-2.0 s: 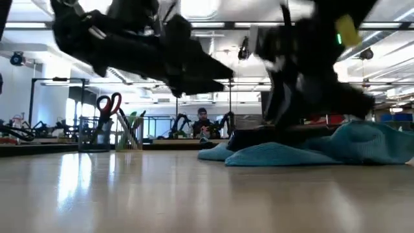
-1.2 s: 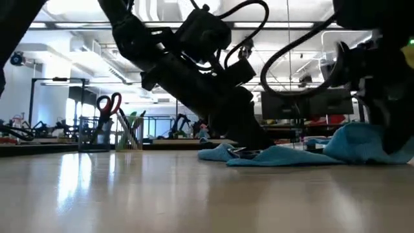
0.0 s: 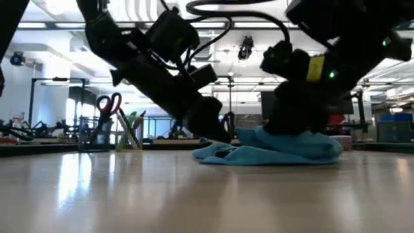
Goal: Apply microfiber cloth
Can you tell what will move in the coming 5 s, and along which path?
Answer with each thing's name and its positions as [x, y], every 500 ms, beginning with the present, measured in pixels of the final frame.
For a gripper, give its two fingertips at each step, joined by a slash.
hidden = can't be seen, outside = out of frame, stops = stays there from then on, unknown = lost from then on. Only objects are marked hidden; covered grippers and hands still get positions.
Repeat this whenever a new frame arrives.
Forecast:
blue microfiber cloth: [273, 148] [262, 150] [260, 150] [260, 149] [260, 148] [258, 151] [266, 151] [258, 148] [262, 146] [266, 144] [272, 140]
black smartphone: [259, 154] [248, 154] [246, 154] [245, 154] [245, 154] [245, 154] [245, 154] [246, 154] [253, 154] [260, 155] [266, 155]
left gripper: [226, 143]/[231, 139] [223, 149]/[227, 146] [222, 150]/[227, 147] [222, 150]/[227, 148] [221, 151]/[226, 148] [220, 151]/[225, 148] [218, 146]/[223, 143] [219, 128]/[223, 124] [225, 120]/[229, 116] [231, 112]/[235, 108] [240, 102]/[244, 97]
right gripper: [268, 134]/[263, 129] [254, 138]/[249, 133] [254, 138]/[249, 132] [255, 137]/[250, 132] [255, 138]/[249, 132] [252, 142]/[246, 136] [281, 140]/[276, 132] [264, 146]/[258, 139] [272, 142]/[267, 136] [281, 138]/[276, 132] [291, 130]/[286, 125]

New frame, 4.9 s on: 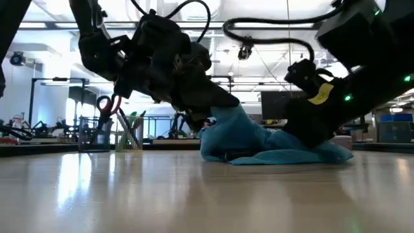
blue microfiber cloth: [268, 142] [285, 136] [290, 145] [291, 150] [285, 150] [279, 150] [275, 150] [275, 149] [285, 139] [256, 143] [233, 147]
black smartphone: [265, 155] [268, 154] [267, 155] [267, 155] [266, 157] [266, 158] [265, 159] [264, 158] [260, 157] [231, 156] [207, 155]
left gripper: [235, 106]/[240, 102] [254, 87]/[258, 83] [287, 118]/[291, 114] [286, 142]/[291, 138] [287, 151]/[294, 146] [288, 161]/[296, 154] [264, 161]/[269, 155] [253, 157]/[258, 152] [188, 152]/[195, 148] [182, 129]/[188, 125] [181, 120]/[185, 116]
right gripper: [287, 135]/[282, 129] [304, 115]/[299, 111] [309, 126]/[304, 122] [311, 131]/[307, 127] [310, 132]/[306, 128] [310, 132]/[305, 128] [309, 132]/[305, 128] [309, 133]/[305, 129] [315, 105]/[301, 105] [278, 124]/[268, 117] [257, 142]/[251, 126]

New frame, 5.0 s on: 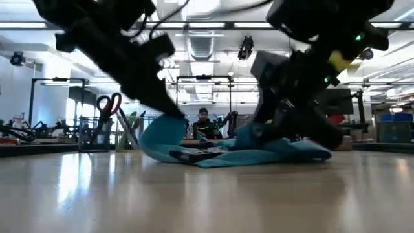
blue microfiber cloth: [233, 147] [238, 145] [238, 147] [236, 148] [238, 149] [238, 149] [238, 149] [237, 150] [242, 149] stops
black smartphone: [207, 155] [207, 155] [207, 155] [209, 150] [215, 143] [221, 150] [217, 150] [200, 143] [199, 133] [193, 137] [195, 157]
left gripper: [181, 120]/[185, 116] [152, 151]/[158, 148] [167, 144]/[172, 140] [179, 143]/[184, 138] [184, 143]/[190, 139] [187, 144]/[192, 140] [187, 144]/[193, 141] [184, 148]/[190, 144] [185, 148]/[191, 144] [186, 149]/[192, 145] [189, 150]/[195, 146]
right gripper: [257, 142]/[251, 126] [281, 120]/[272, 115] [252, 129]/[240, 123] [245, 146]/[232, 145] [237, 136]/[227, 130] [239, 145]/[228, 136] [245, 152]/[227, 142] [228, 147]/[220, 132] [224, 131]/[217, 112] [219, 124]/[211, 107] [227, 144]/[213, 130]

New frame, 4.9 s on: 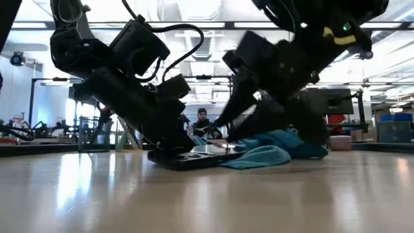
blue microfiber cloth: [245, 150] [242, 149] [245, 150] [242, 149] [245, 148] [245, 149] [245, 148] [247, 147] [254, 146] [262, 145] [259, 145]
black smartphone: [196, 157] [193, 157] [193, 157] [193, 157] [188, 149] [190, 148] [191, 144] [195, 134] [211, 114] [254, 97] [325, 126]
left gripper: [189, 150]/[195, 146] [190, 150]/[196, 146] [190, 150]/[196, 146] [190, 150]/[196, 146] [188, 144]/[193, 140] [187, 145]/[193, 141] [187, 145]/[193, 141] [186, 145]/[192, 142] [190, 135]/[195, 131] [194, 128]/[199, 125] [188, 135]/[193, 132]
right gripper: [227, 140]/[213, 126] [226, 157]/[212, 144] [223, 144]/[210, 126] [228, 157]/[210, 146] [210, 138]/[195, 125] [211, 140]/[200, 126] [209, 134]/[201, 123] [209, 130]/[204, 118] [229, 133]/[222, 119] [275, 125]/[267, 114] [334, 135]/[326, 126]

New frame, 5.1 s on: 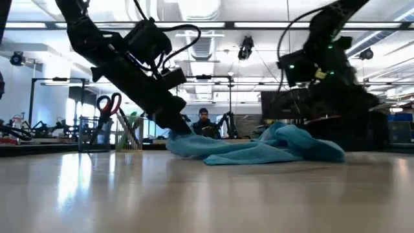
blue microfiber cloth: [259, 145] [262, 146] [268, 150] [267, 151] [265, 150] [260, 151] [260, 151] [307, 156] [343, 152] [345, 149] [356, 154]
black smartphone: [340, 133] [375, 135] [390, 150] [398, 154] [401, 154] [401, 154] [401, 154] hidden hidden hidden hidden
left gripper: [187, 135]/[192, 132] [189, 146]/[195, 142] [181, 151]/[190, 144] [177, 150]/[186, 143] [176, 138]/[185, 133] [204, 88]/[208, 83] [211, 136]/[217, 130] [251, 152]/[257, 148] [295, 136]/[300, 132] [226, 100]/[231, 95] [178, 98]/[182, 93]
right gripper: [346, 139]/[338, 129] [388, 138]/[379, 129] [392, 137]/[379, 136] [361, 144]/[351, 137] [398, 145]/[389, 138] [323, 129]/[313, 125] [289, 127]/[281, 122] [330, 133]/[310, 129] [356, 131]/[346, 128] [346, 124]/[337, 120] [379, 139]/[365, 133]

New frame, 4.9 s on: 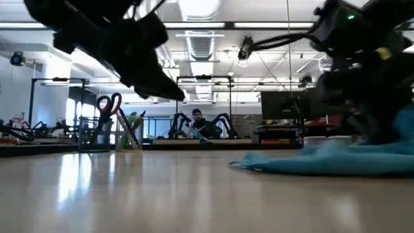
blue microfiber cloth: [356, 154] [359, 156] [362, 158] [365, 161] stops
left gripper: [181, 101]/[185, 96] [167, 88]/[171, 83] [152, 74]/[156, 69] [138, 61]/[142, 56] [126, 62]/[130, 57] [116, 64]/[120, 59] [113, 69]/[116, 64] [110, 74]/[113, 69] [111, 81]/[114, 76] [112, 88]/[115, 83] [113, 92]/[116, 87]
right gripper: [383, 144]/[369, 138] [361, 121]/[351, 115] [339, 98]/[332, 92] [318, 74]/[314, 69] [323, 69]/[320, 63] [328, 64]/[325, 59] [332, 63]/[329, 58] [336, 62]/[333, 57] stops

